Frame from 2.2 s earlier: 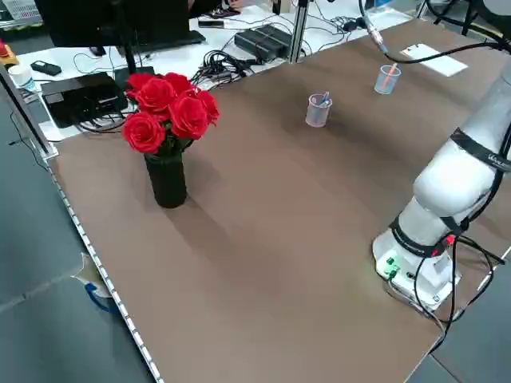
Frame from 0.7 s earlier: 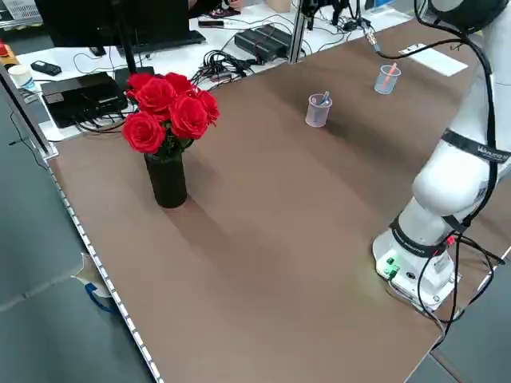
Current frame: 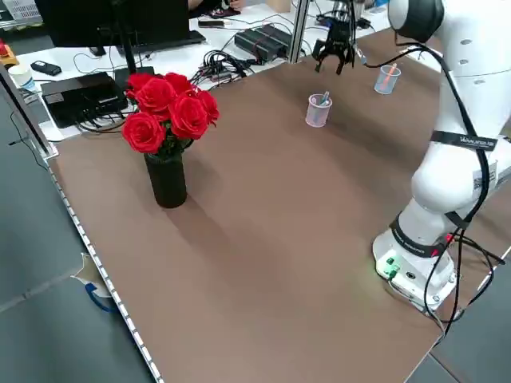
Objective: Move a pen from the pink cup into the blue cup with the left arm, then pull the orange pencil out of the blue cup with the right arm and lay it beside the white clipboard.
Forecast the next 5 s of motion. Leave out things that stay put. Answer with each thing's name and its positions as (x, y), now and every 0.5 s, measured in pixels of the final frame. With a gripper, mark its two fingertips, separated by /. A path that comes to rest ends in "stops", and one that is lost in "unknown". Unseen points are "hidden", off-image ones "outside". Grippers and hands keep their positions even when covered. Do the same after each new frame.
blue pen: (320, 107) (320, 107) (320, 107) (320, 107) (320, 107) (320, 107) (321, 101) (322, 93) (323, 85) (345, 72) (373, 58)
black robot gripper: (317, 71)/(339, 73) (317, 83)/(335, 86) (318, 89)/(333, 92) (319, 91)/(333, 94) (320, 93)/(332, 95) (321, 94)/(330, 96) (323, 87)/(330, 89) (325, 77)/(331, 79) (327, 68)/(333, 70) (349, 56)/(354, 58) (375, 43)/(380, 45)

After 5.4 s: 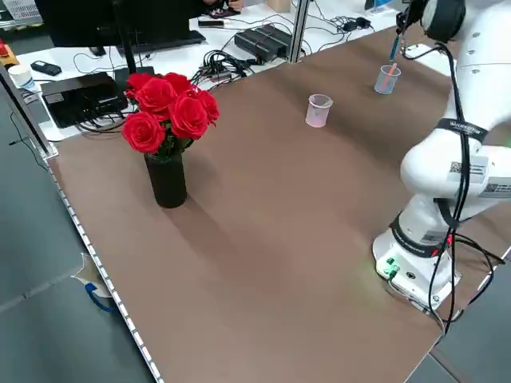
blue pen: (394, 46) (393, 56) (390, 66) (386, 76) stops
black robot gripper: (397, 33)/(402, 34) (395, 42)/(400, 44) (392, 49)/(403, 51) (388, 53)/(410, 55) (387, 52)/(412, 55) (393, 47)/(413, 50) (399, 43)/(415, 45) (403, 42)/(414, 45) (402, 48)/(412, 51) (401, 54)/(409, 58) (400, 58)/(407, 63)

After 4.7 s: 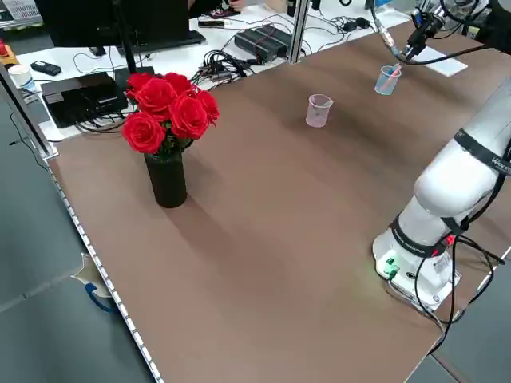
orange pencil: (390, 78) (390, 78) (390, 78) (390, 78) (390, 77) (389, 77) (389, 77) (390, 75) (397, 65) (412, 52) (427, 39)
black robot gripper: (401, 56)/(408, 61) (399, 59)/(406, 64) (398, 62)/(404, 67) (397, 65)/(403, 69) (397, 66)/(401, 69) (397, 66)/(401, 69) (397, 66)/(401, 69) (397, 64)/(401, 67) (403, 54)/(407, 57) (418, 39)/(422, 42) (432, 25)/(436, 27)

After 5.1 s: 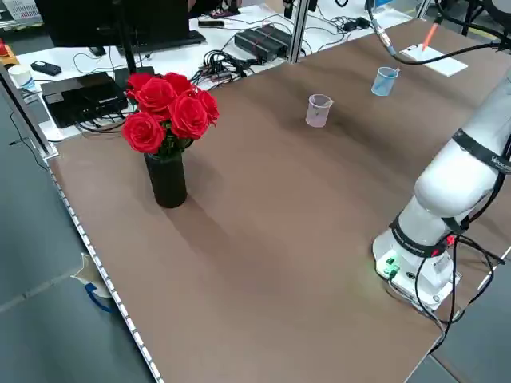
orange pencil: (430, 36) (439, 57) (436, 63) (430, 65) (423, 66) (415, 65) (411, 65) stops
black robot gripper: (435, 22)/(439, 24) (440, 43)/(444, 45) (434, 50)/(437, 52) (425, 54)/(428, 55) (416, 57)/(419, 57) (406, 58)/(409, 58) (400, 59)/(407, 57) (405, 45)/(413, 41) (415, 19)/(423, 16) outside outside

